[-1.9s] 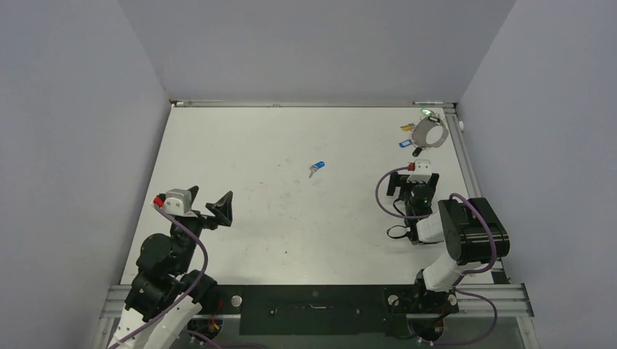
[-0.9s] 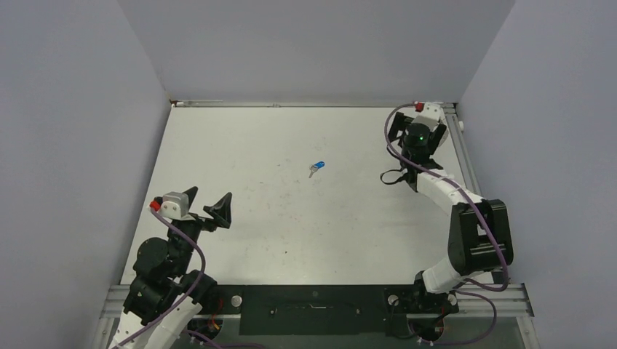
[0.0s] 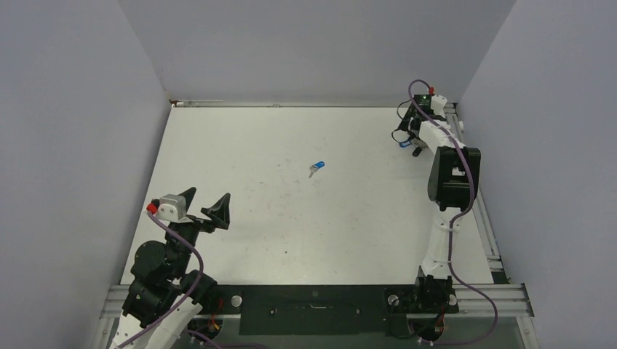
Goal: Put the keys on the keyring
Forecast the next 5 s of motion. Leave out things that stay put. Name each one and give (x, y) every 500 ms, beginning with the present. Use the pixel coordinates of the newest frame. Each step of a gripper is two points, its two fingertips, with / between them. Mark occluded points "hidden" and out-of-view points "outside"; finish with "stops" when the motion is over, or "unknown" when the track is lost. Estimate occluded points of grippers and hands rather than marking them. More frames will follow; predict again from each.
large metal keyring with tagged keys: (430, 133) (430, 133) (430, 133) (430, 132) (402, 142) (358, 177) (345, 200) (342, 205) stops
robot's left gripper: (194, 187)/(228, 192) (194, 187)/(228, 192) (195, 187)/(228, 192) (194, 187)/(228, 192) (194, 187)/(228, 192) (196, 187)/(229, 192) (204, 186)/(236, 192) (256, 196)/(278, 202) (308, 208)/(322, 224) (331, 215)/(336, 226) (339, 217)/(342, 224)
robot's right gripper: (408, 131)/(427, 140) (409, 132)/(425, 138) (413, 131)/(426, 135) (412, 130)/(418, 131) (376, 148)/(383, 149) (344, 193)/(352, 193) (333, 209)/(358, 206) (375, 189)/(397, 198) (377, 183)/(399, 190) (375, 188)/(397, 193) (372, 190)/(395, 194)

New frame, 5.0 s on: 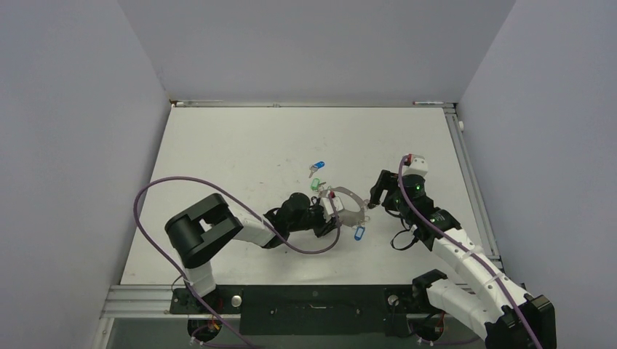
large metal keyring with tagged keys: (342, 205) (342, 205) (342, 205) (342, 205) (342, 206) (337, 214) (323, 229) (312, 238) (310, 243) (305, 248) (305, 250)
robot's left gripper: (339, 217)/(342, 224) (340, 220)/(341, 224) (339, 220)/(341, 224) (341, 219)/(341, 221) (341, 216)/(342, 217) (334, 212)/(335, 213) (323, 213)/(324, 215) (308, 217)/(309, 219) (304, 232)/(305, 234) (302, 238)/(303, 239) (302, 238)/(303, 240)
robot's right gripper: (372, 190)/(394, 194) (370, 191)/(392, 195) (369, 192)/(391, 195) (369, 193)/(390, 196) (365, 194)/(387, 196) (358, 193)/(377, 191) (335, 205)/(349, 192) (322, 215)/(328, 199) (309, 231)/(310, 218) (305, 237)/(306, 230) (305, 242)/(305, 234)

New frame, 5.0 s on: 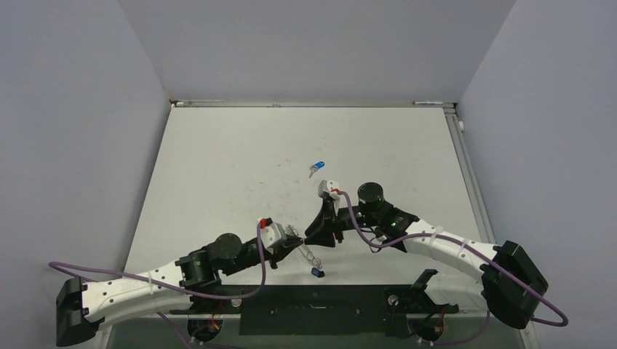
robot's left gripper: (302, 239)/(303, 240) (301, 240)/(302, 242) (300, 242)/(300, 243) (295, 234)/(301, 245) (285, 225)/(300, 248) (281, 223)/(293, 245) (282, 229)/(290, 247) (282, 232)/(287, 246) (289, 232)/(292, 242) (290, 230)/(292, 239) (293, 229)/(295, 238)
robot's right gripper: (304, 242)/(304, 234) (302, 245)/(302, 239) (301, 246)/(301, 244) (301, 247)/(301, 245) (301, 249)/(301, 246) (299, 241)/(299, 238) (300, 239)/(300, 236) (303, 238)/(303, 235) stops

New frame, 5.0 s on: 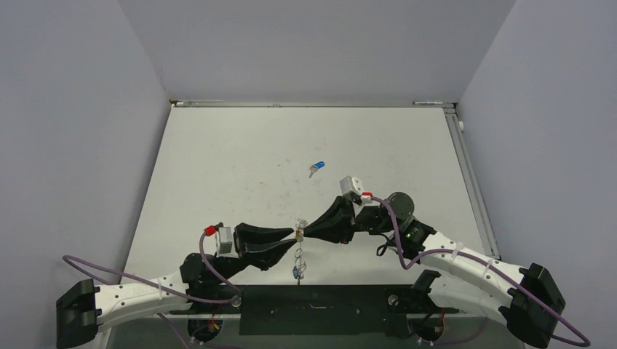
large metal keyring with tagged keys: (300, 248) (301, 247) (301, 248) (303, 249) (298, 246) (301, 250) (301, 247) (300, 250) (300, 262) (302, 289) (301, 296)
robot's right gripper: (304, 234)/(304, 230) (304, 234)/(303, 231) (302, 234)/(301, 231) (302, 235)/(301, 232) (302, 235)/(301, 232) (300, 236)/(300, 233) (300, 238)/(299, 231) (302, 240)/(302, 222) (301, 238)/(302, 224) (301, 238)/(303, 223) (303, 251)/(315, 237)

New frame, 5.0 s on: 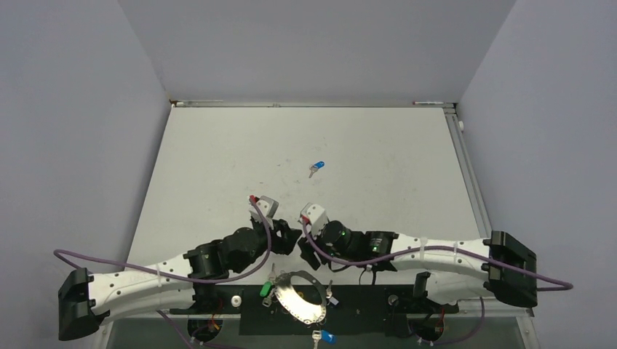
large metal keyring with tagged keys: (301, 297) (304, 283) (306, 270) (309, 256) (312, 248) (312, 247) (312, 247) (313, 247) (314, 246) (311, 243) (308, 247)
robot's left gripper: (285, 222)/(300, 230) (249, 221)/(267, 223) (246, 224)/(264, 226) (258, 234)/(276, 239) (280, 241)/(295, 250) (290, 256)/(299, 262) (294, 259)/(301, 263) (295, 262)/(300, 265) (299, 261)/(300, 262) (299, 250)/(300, 251) (301, 252)/(301, 253)
robot's right gripper: (302, 255)/(314, 240) (302, 279)/(312, 264) (303, 251)/(312, 242) (310, 231)/(319, 223) (317, 216)/(329, 209) (328, 211)/(341, 205) (330, 214)/(343, 208) (330, 214)/(343, 209) (329, 214)/(342, 209) (323, 214)/(334, 206) (295, 260)/(299, 242)

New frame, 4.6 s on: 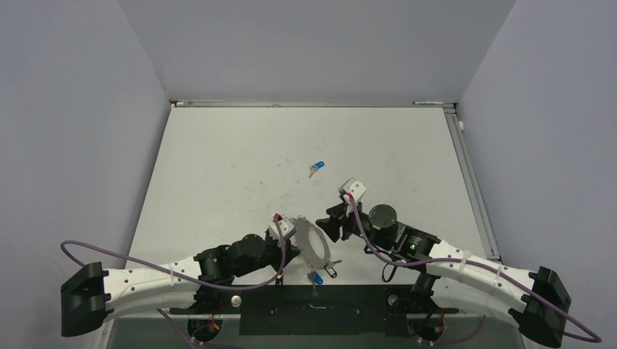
large metal keyring with tagged keys: (310, 243) (307, 249) (305, 254) (304, 257) stops
robot's right gripper: (317, 221)/(326, 211) (291, 264)/(294, 246) (302, 253)/(306, 232) (310, 262)/(308, 242) (306, 260)/(305, 247) (303, 256)/(301, 247) (302, 256)/(301, 249) (301, 257)/(300, 250) (302, 256)/(301, 249) (301, 254)/(300, 246) (305, 254)/(304, 244)

